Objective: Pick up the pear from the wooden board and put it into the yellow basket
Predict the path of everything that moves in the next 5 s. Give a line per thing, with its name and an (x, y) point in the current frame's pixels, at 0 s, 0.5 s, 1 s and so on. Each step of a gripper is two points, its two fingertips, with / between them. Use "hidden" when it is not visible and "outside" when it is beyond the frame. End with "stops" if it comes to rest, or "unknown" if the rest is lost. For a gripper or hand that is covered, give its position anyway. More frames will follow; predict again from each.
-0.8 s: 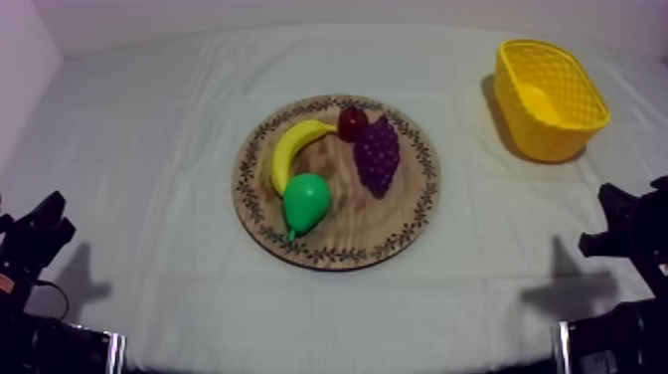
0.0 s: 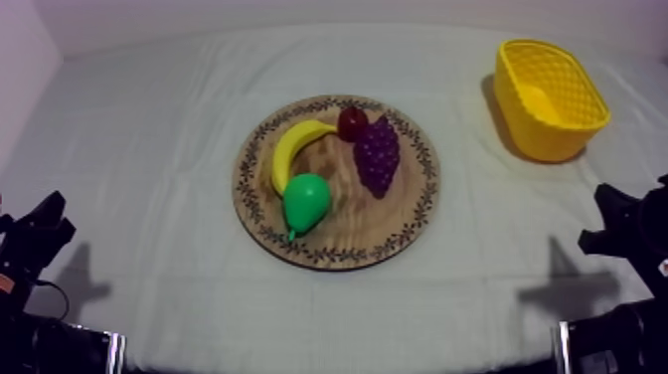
green pear: (306, 203) (306, 203) (306, 203) (306, 203) (306, 203) (306, 203) (306, 203) (308, 204) (319, 192) (380, 122) (462, 51)
robot's right gripper: (608, 188)/(609, 188) (612, 139)/(613, 139) (570, 57)/(571, 57) (451, 85)/(451, 84) (361, 131)/(394, 123) (296, 160)/(371, 141) (280, 193)/(350, 169) (281, 197)/(344, 175) (287, 205)/(337, 185) (339, 112)/(394, 102) (483, 18)/(534, 28)

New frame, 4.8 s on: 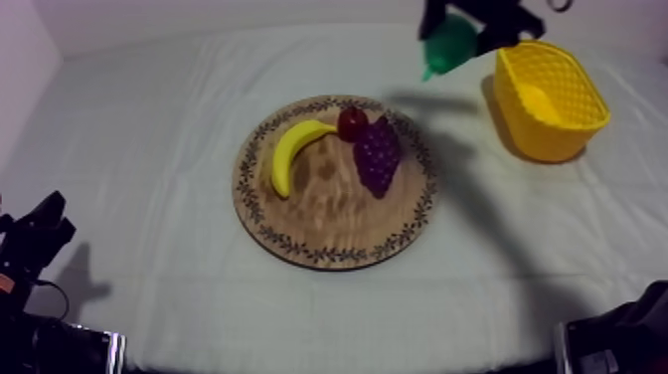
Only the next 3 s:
green pear: (451, 44) (479, 61) (508, 79) (536, 96) (542, 103) (545, 110) (546, 113)
robot's right gripper: (426, 36)/(479, 39) (528, 38)/(573, 52) (532, 57)/(581, 75) (547, 43)/(597, 61) (592, 102)/(605, 105) (599, 193)/(601, 193) (612, 193)/(613, 193)

